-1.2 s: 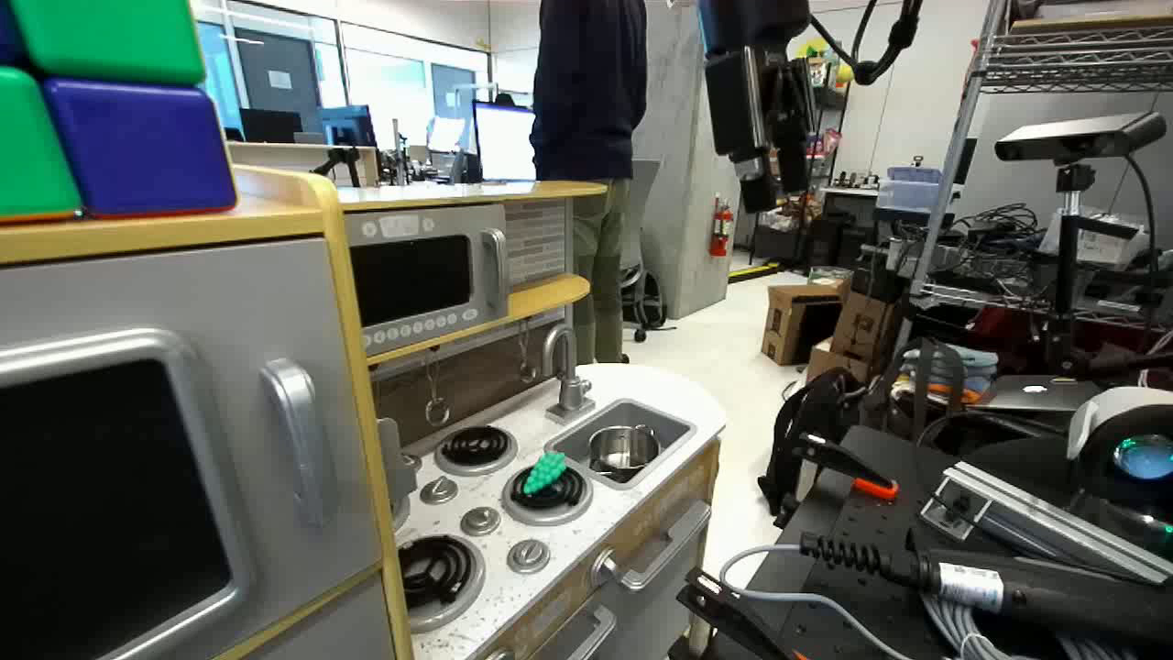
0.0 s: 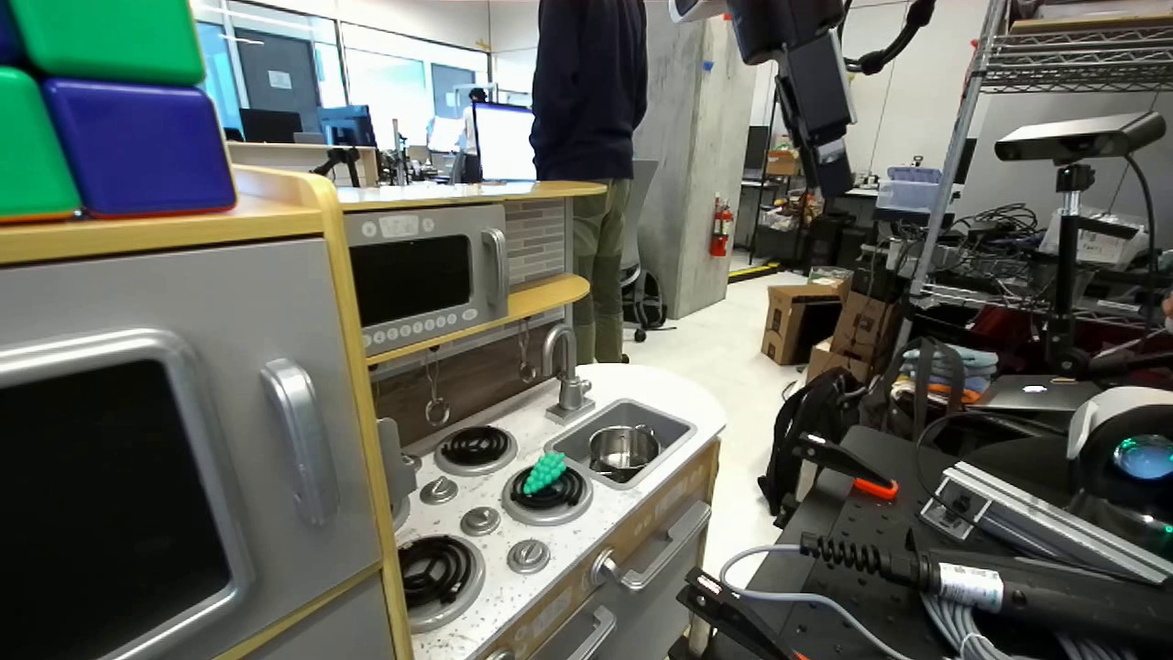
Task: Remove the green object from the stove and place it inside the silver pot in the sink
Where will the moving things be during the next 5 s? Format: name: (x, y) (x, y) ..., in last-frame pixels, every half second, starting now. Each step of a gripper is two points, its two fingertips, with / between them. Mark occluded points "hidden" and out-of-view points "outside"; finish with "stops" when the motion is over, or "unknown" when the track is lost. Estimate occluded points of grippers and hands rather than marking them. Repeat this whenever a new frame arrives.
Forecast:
gripper: (823, 184)/(840, 193) (752, 213)/(720, 227) (728, 265)/(680, 288) (688, 273)/(630, 285) (635, 315)/(572, 315) (631, 329)/(566, 322) (621, 434)/(551, 412) (580, 435)/(524, 398) (579, 424)/(527, 387) (594, 426)/(540, 397) (578, 446)/(532, 417)

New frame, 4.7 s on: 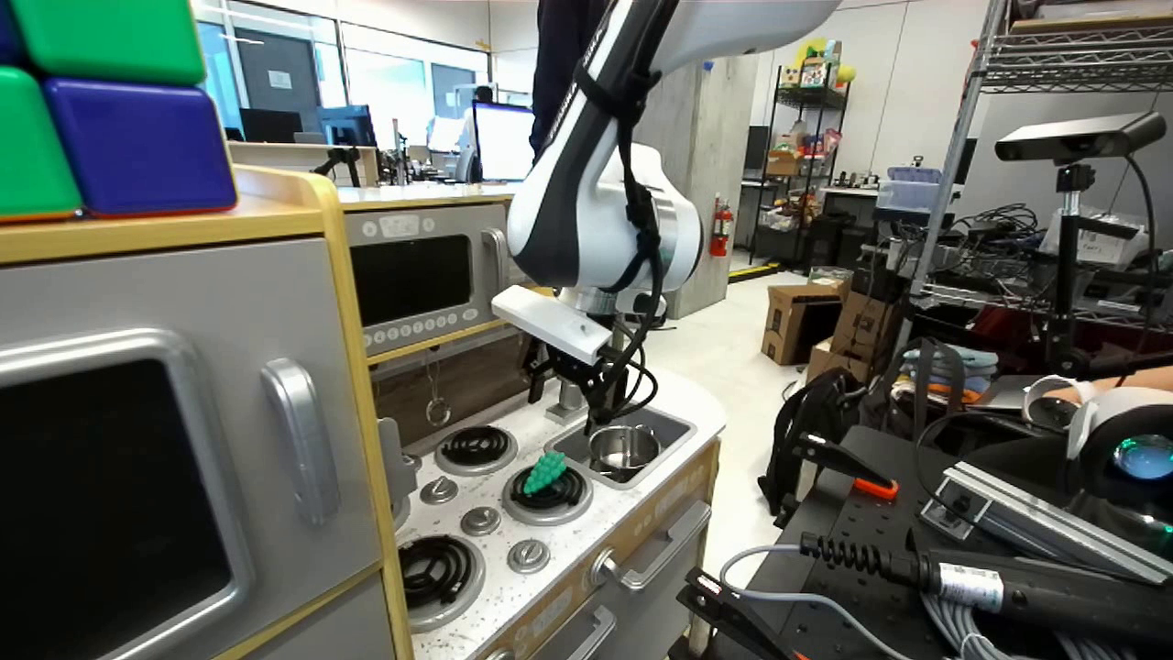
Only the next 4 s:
green toy grapes: (544, 473) (544, 473) (544, 473) (544, 473) (543, 475) (537, 473) (566, 449) (611, 413) (619, 416)
gripper: (588, 431)/(537, 402) (575, 449)/(530, 421) (568, 456)/(526, 428) (567, 470)/(528, 441) (563, 477)/(530, 452) (550, 474)/(533, 461) (576, 447)/(563, 437) (620, 411)/(609, 401) (626, 418)/(616, 408)

